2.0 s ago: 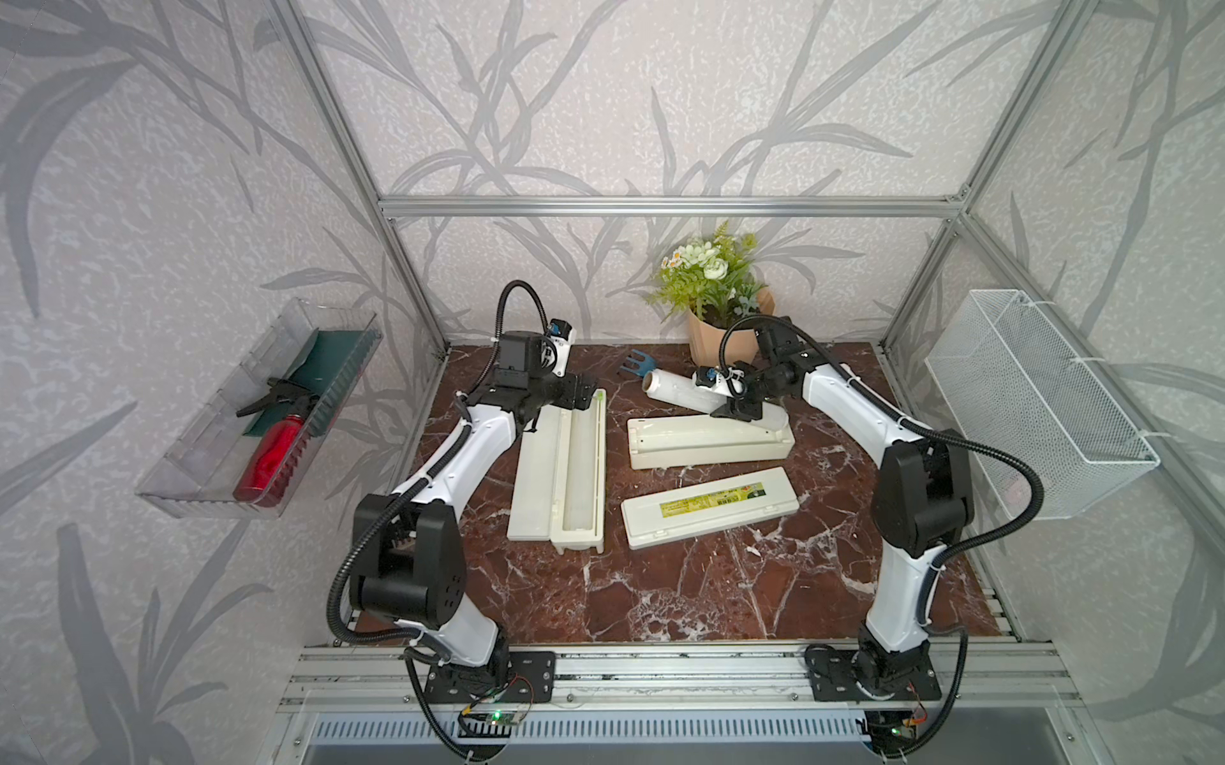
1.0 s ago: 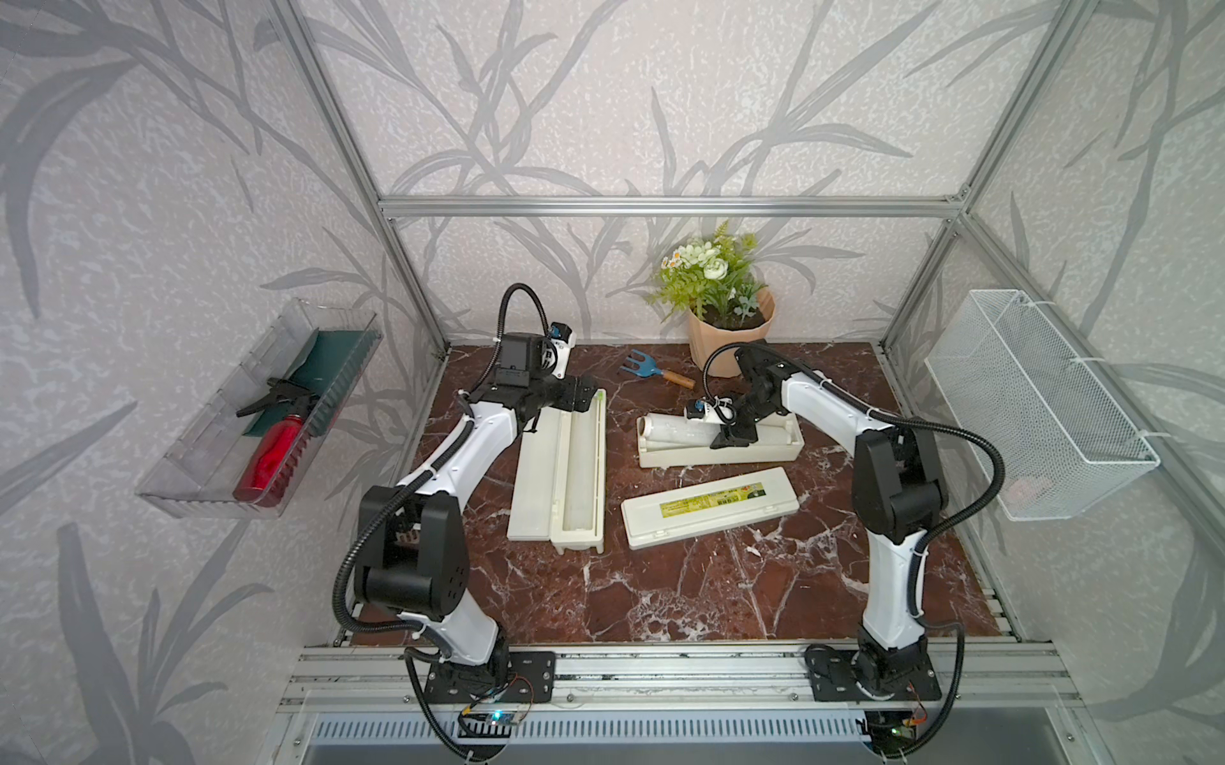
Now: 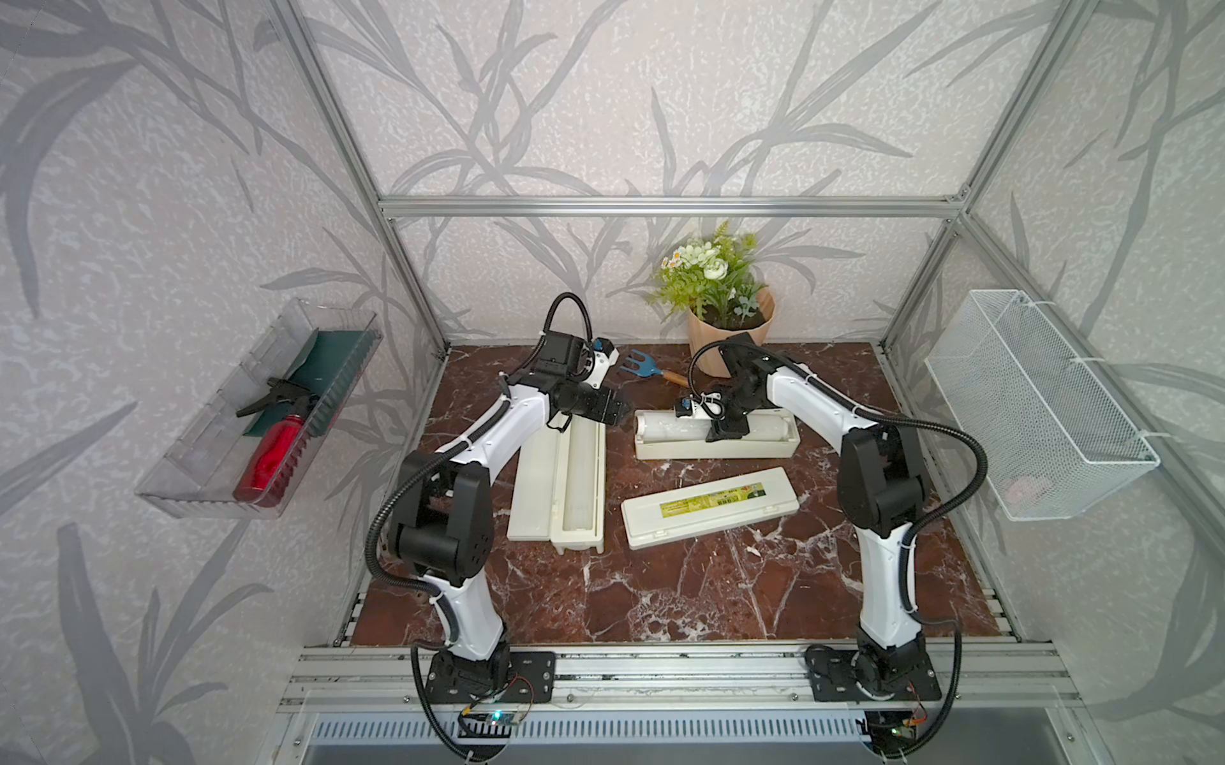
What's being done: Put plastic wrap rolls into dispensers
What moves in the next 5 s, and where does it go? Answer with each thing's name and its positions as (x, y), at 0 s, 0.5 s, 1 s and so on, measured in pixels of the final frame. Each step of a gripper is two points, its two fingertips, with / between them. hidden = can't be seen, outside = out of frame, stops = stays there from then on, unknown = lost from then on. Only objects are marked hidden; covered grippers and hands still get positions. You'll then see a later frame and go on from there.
robot's left gripper: (597, 399)/(630, 409) (604, 417)/(636, 424) (608, 415)/(638, 421) (623, 415)/(651, 421) (636, 411)/(656, 416) stops
robot's right gripper: (711, 440)/(707, 416) (710, 439)/(707, 416) (719, 449)/(717, 419) (728, 416)/(738, 384) (769, 400)/(792, 385) (764, 405)/(783, 395) (778, 426)/(806, 424) (757, 433)/(779, 420) (728, 446)/(735, 425) stops

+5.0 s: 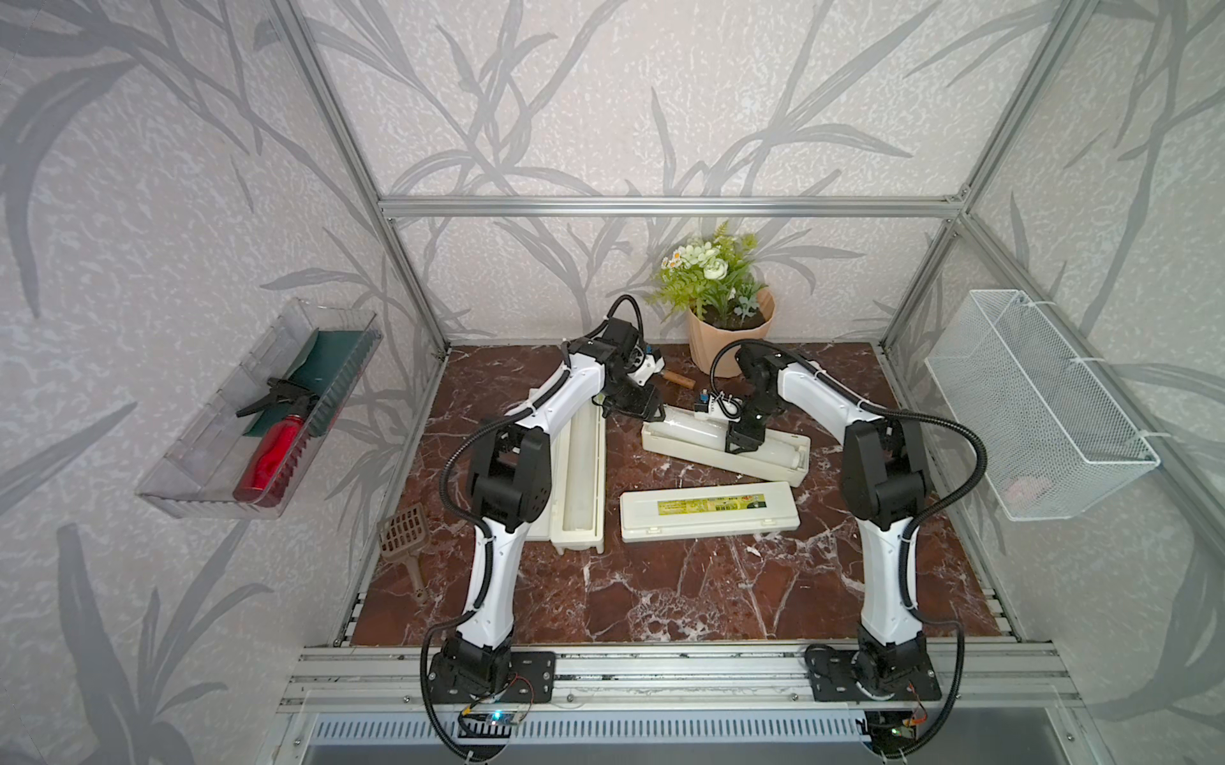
robot's left gripper: (641, 412)/(662, 417) (616, 380)/(641, 385) (616, 387)/(640, 392) (616, 389)/(640, 394) (617, 394)/(640, 399) stops

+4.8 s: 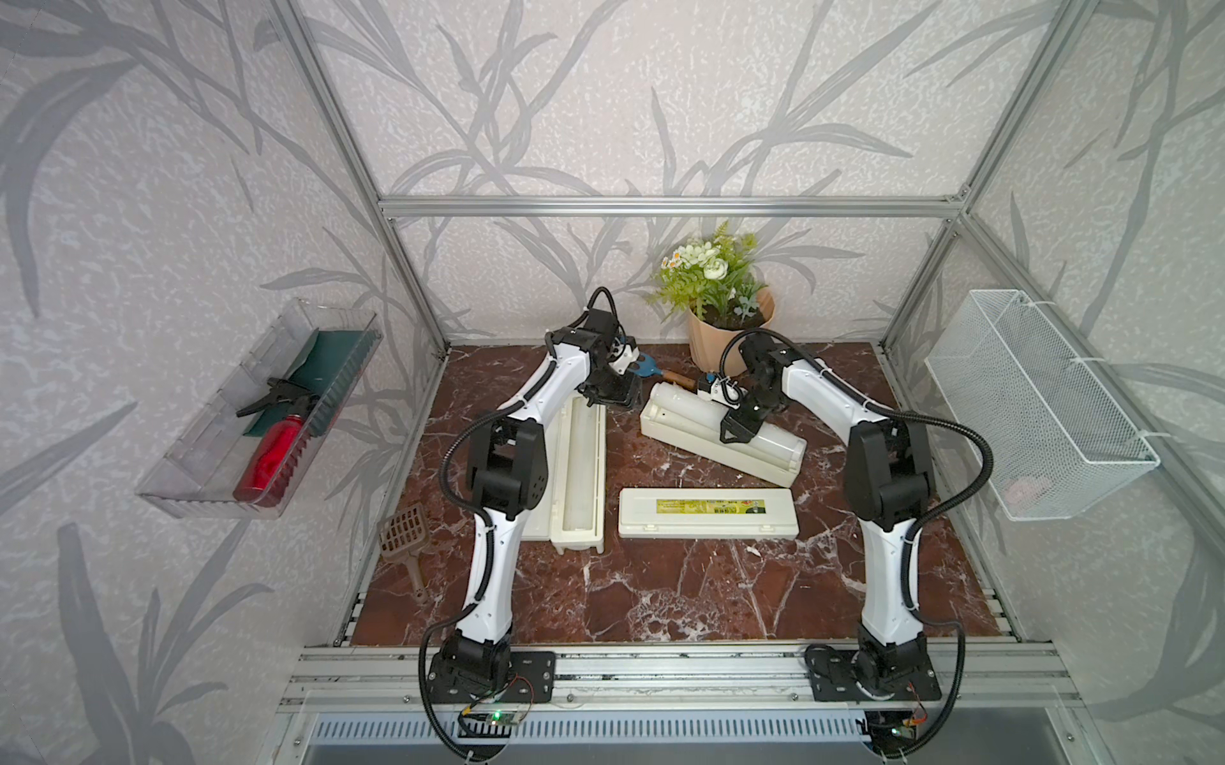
cream dispenser lid with yellow label: (708, 513) (708, 513) (708, 513) (708, 513) (708, 513) (708, 511) (705, 507) (706, 505) (743, 464) (754, 427) (748, 420)
robot's left gripper: (619, 403)/(642, 406) (619, 403)/(642, 406) (619, 402)/(642, 406) (613, 388)/(638, 390) (607, 385)/(633, 386) (603, 388)/(629, 390) (601, 388)/(628, 389) (614, 377)/(643, 380) (633, 377)/(654, 378) (645, 395)/(657, 395) (650, 413)/(656, 413)
robot's right gripper: (724, 440)/(734, 423) (720, 445)/(731, 428) (717, 445)/(733, 419) (717, 454)/(730, 417) (692, 523)/(696, 484) (692, 535)/(695, 495) (693, 533)/(694, 490) (691, 523)/(691, 486) (721, 480)/(731, 442) (733, 428)/(748, 396) (728, 433)/(740, 404)

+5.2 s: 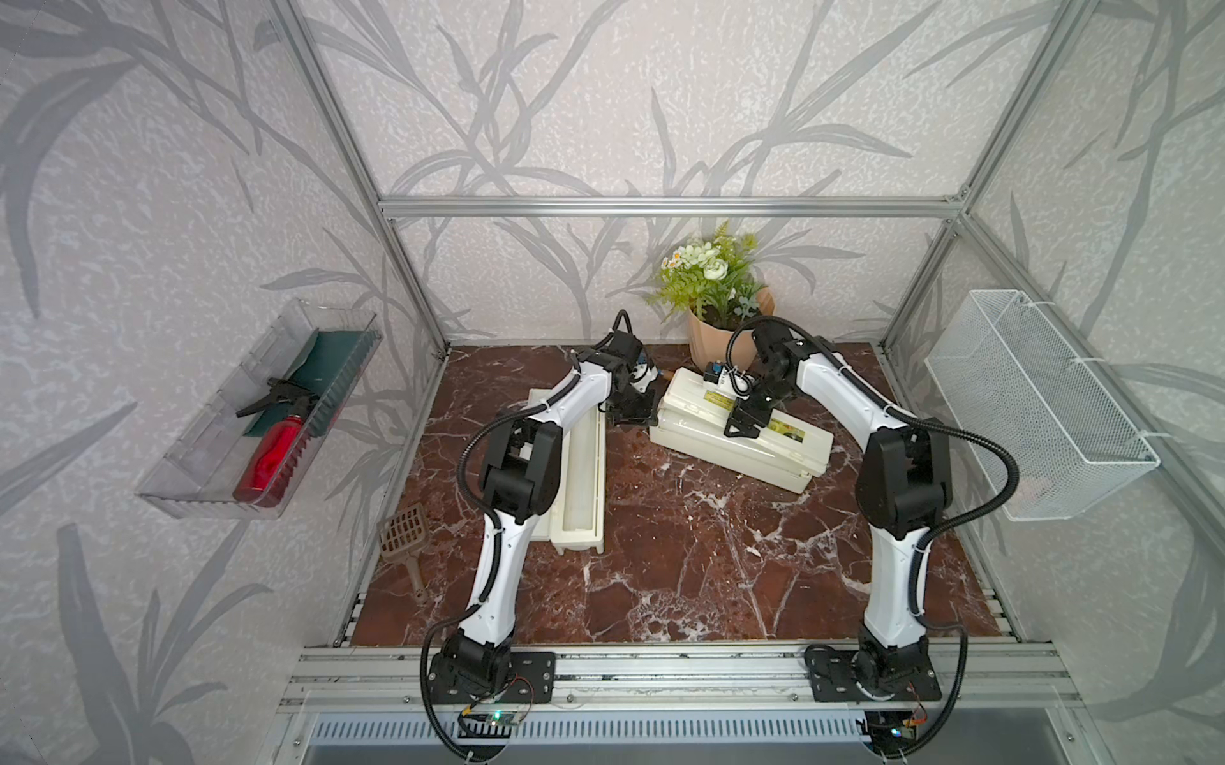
cream dispenser lid with yellow label: (747, 421) (745, 423) (747, 436) (741, 438) (743, 436) (739, 439) (739, 440) (739, 446) (739, 446) (745, 447) (750, 448)
robot's left gripper: (653, 424)/(658, 424) (642, 420)/(659, 420) (622, 402)/(640, 402) (620, 401)/(638, 400) (620, 398)/(639, 398) (620, 401)/(639, 400) (625, 400)/(648, 399) (643, 413)/(670, 413) (648, 420)/(674, 420) (653, 421)/(677, 422) (640, 394)/(670, 394)
robot's right gripper: (726, 434)/(737, 404) (725, 437)/(734, 408) (726, 449)/(735, 421) (719, 450)/(728, 422) (720, 450)/(729, 422) (718, 454)/(725, 425) (718, 455)/(724, 425) (718, 465)/(725, 431) (723, 469)/(734, 435) (726, 468)/(740, 435) (730, 461)/(751, 438)

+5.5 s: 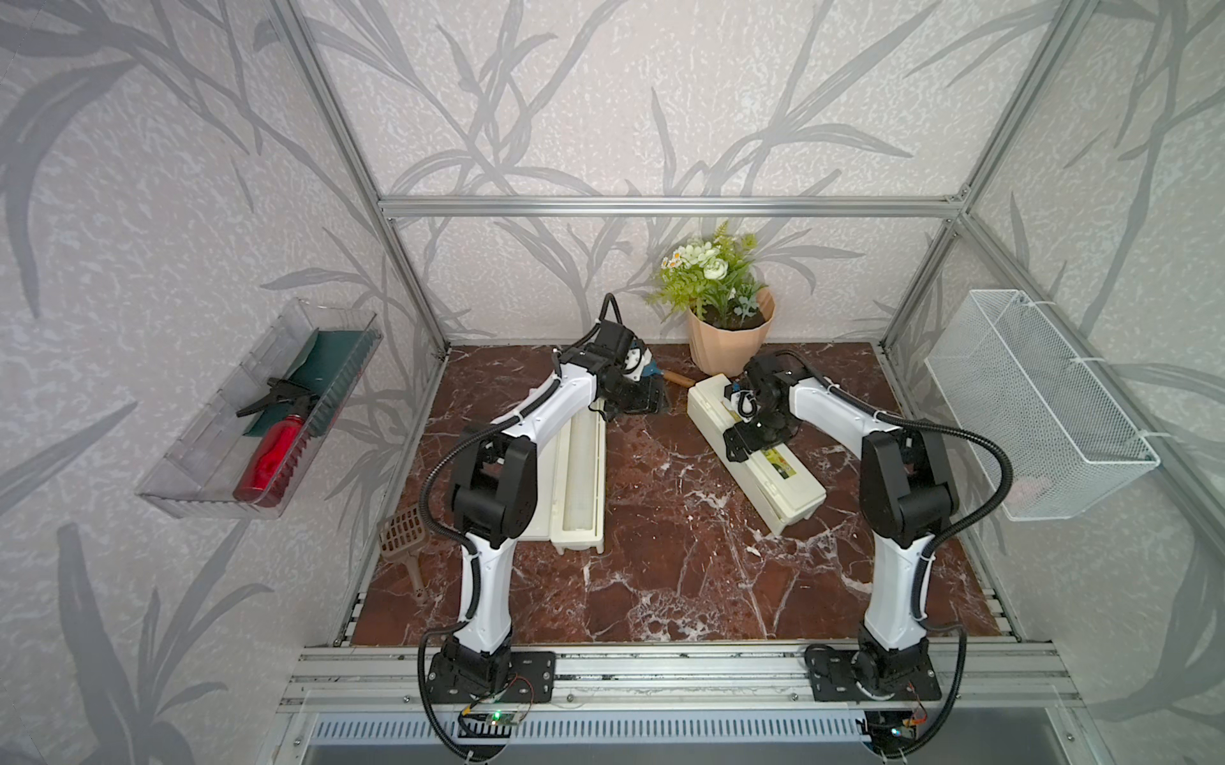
robot's left gripper: (639, 409)/(669, 407) (669, 408)/(698, 404) (695, 434)/(724, 431) (694, 439)/(724, 435) (698, 435)/(727, 432) (704, 422)/(734, 421) (693, 422)/(724, 421) (685, 416)/(719, 415) (681, 437)/(715, 436) (692, 484)/(721, 484) (687, 483)/(718, 481)
robot's right gripper: (731, 458)/(762, 445) (725, 464)/(762, 459) (722, 466)/(760, 461) (720, 471)/(762, 468) (732, 489)/(775, 490) (727, 485)/(765, 495) (724, 484)/(764, 496) (723, 483)/(761, 497) (735, 485)/(767, 500) (734, 494)/(753, 505) (732, 493)/(749, 505)

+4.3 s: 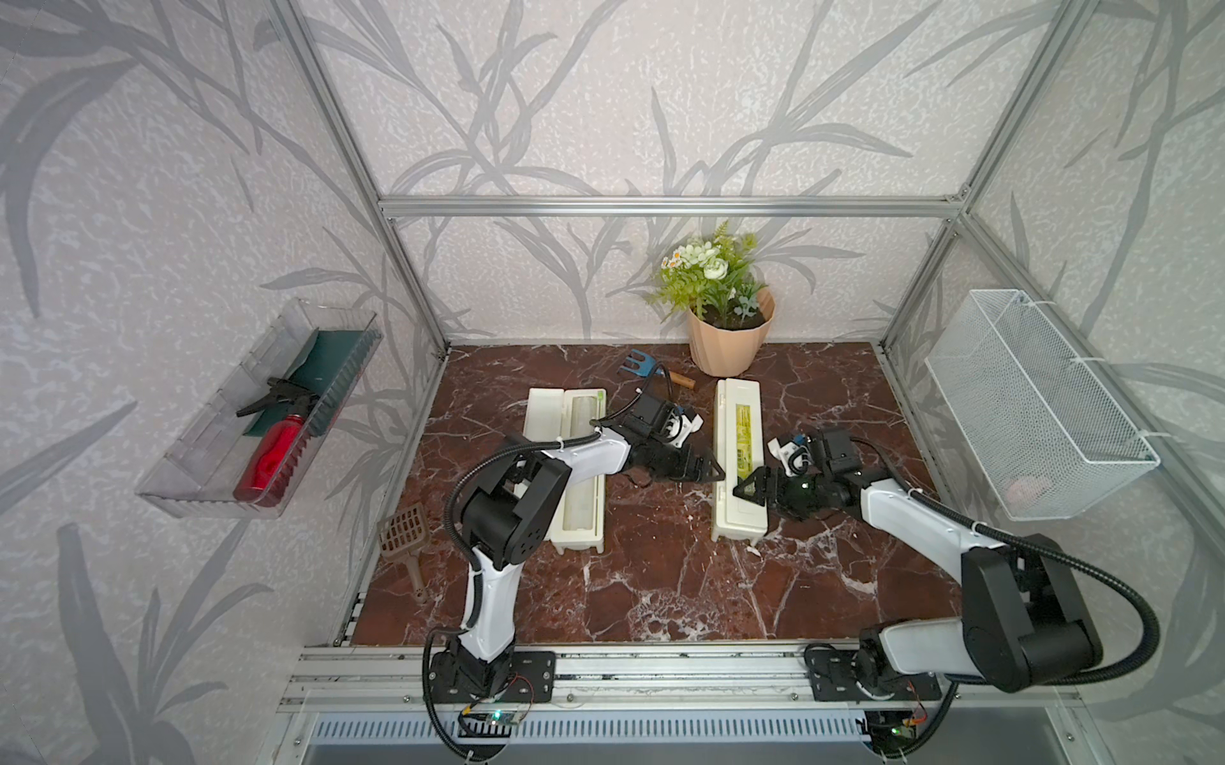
robot's left gripper: (692, 477)/(723, 477) (695, 483)/(719, 482) (685, 478)/(719, 478) (702, 475)/(729, 477) (701, 499)/(726, 500) (703, 494)/(715, 493) (695, 489)/(716, 490) (692, 468)/(721, 472) (699, 400)/(727, 400) (706, 402)/(726, 398) (699, 411)/(712, 406)
robot's right gripper: (734, 494)/(757, 506) (734, 495)/(748, 505) (731, 495)/(751, 508) (731, 496)/(748, 509) (727, 496)/(742, 508) (725, 497)/(739, 508) (720, 491)/(736, 503) (745, 452)/(771, 467) (735, 415)/(755, 432) (730, 392)/(741, 406) (720, 382)/(732, 395)

